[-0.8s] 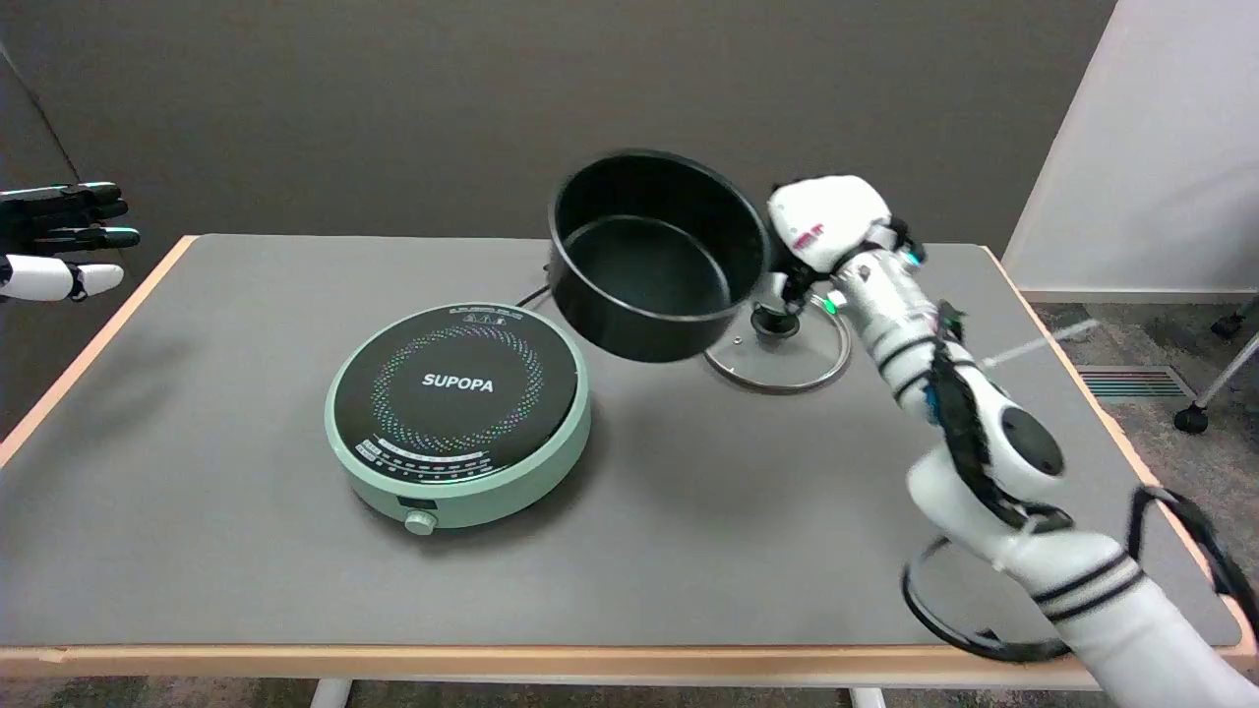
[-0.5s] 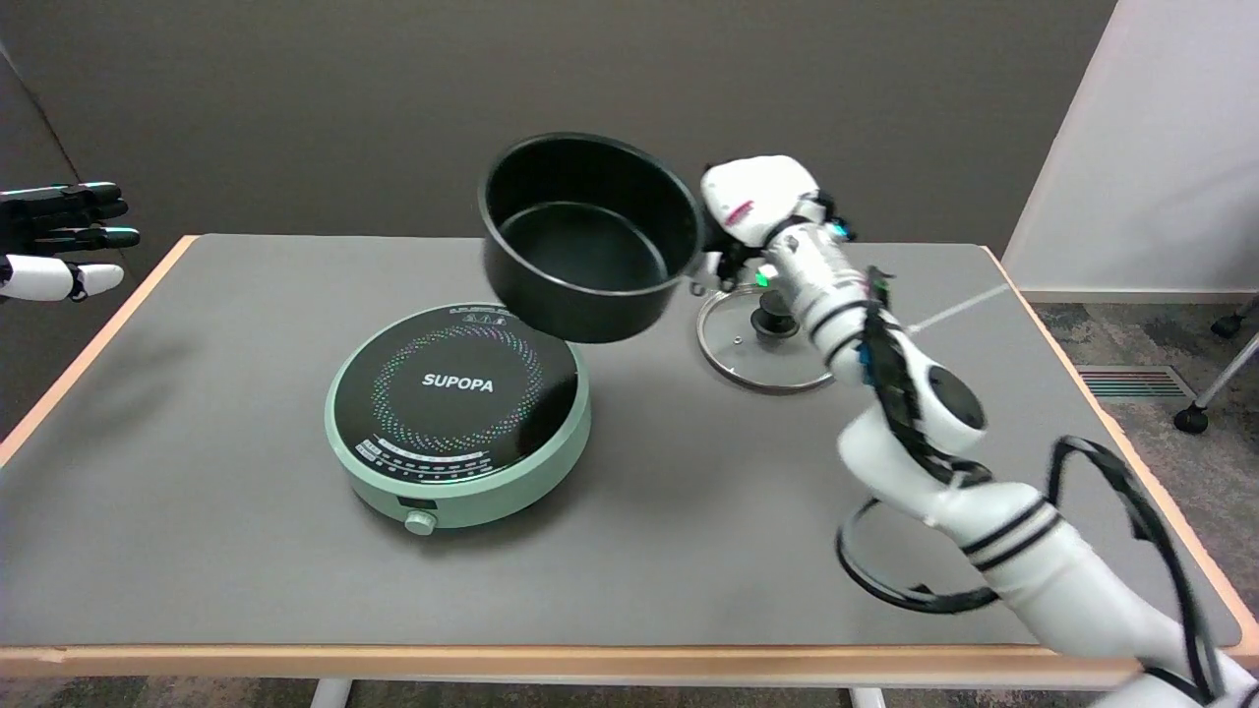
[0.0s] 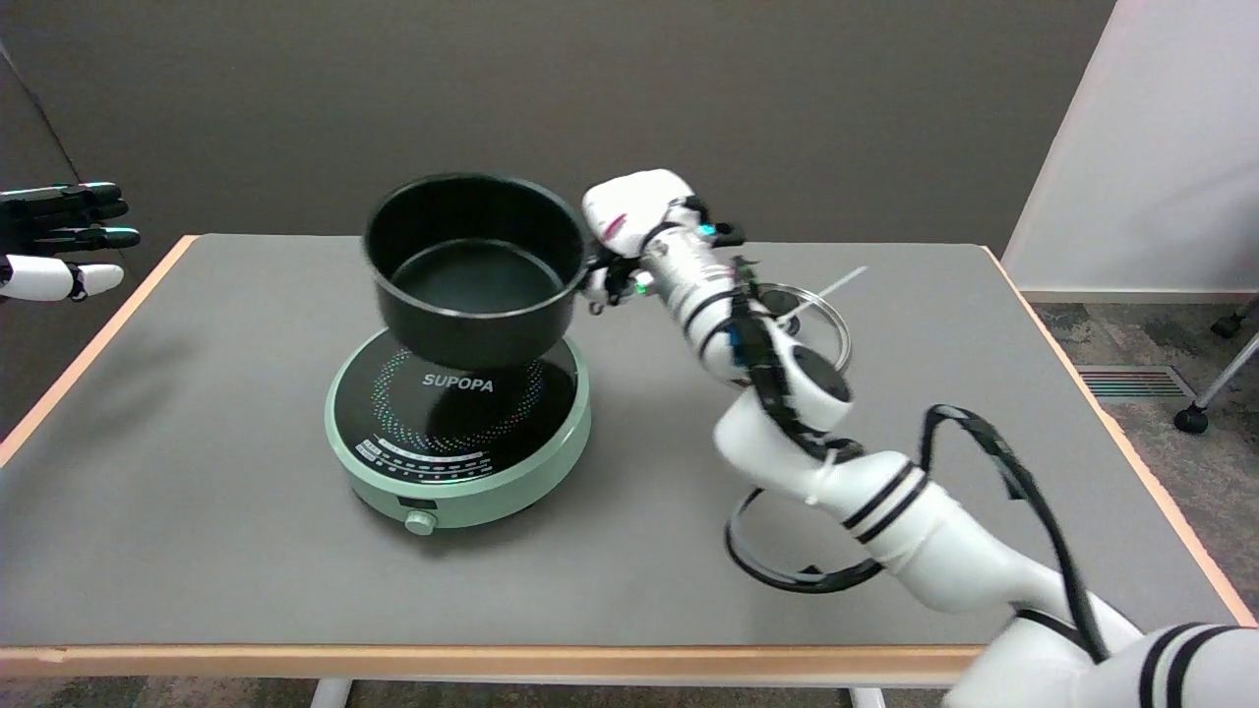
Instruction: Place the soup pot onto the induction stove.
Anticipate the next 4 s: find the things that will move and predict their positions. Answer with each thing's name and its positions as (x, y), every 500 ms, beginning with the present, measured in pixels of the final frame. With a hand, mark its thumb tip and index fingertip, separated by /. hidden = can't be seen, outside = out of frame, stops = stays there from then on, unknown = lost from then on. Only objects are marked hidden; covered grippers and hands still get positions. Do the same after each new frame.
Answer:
black soup pot: (478, 271) (421, 316) (395, 344) (414, 349) (425, 350) (437, 352) stops
right robot hand: (596, 305)/(596, 256) (549, 338)/(540, 288) (528, 359)/(512, 309) (543, 362)/(527, 314) (551, 365)/(538, 317) (560, 368)/(548, 321) (569, 374)/(556, 317) (578, 398)/(555, 278) (588, 421)/(553, 240)

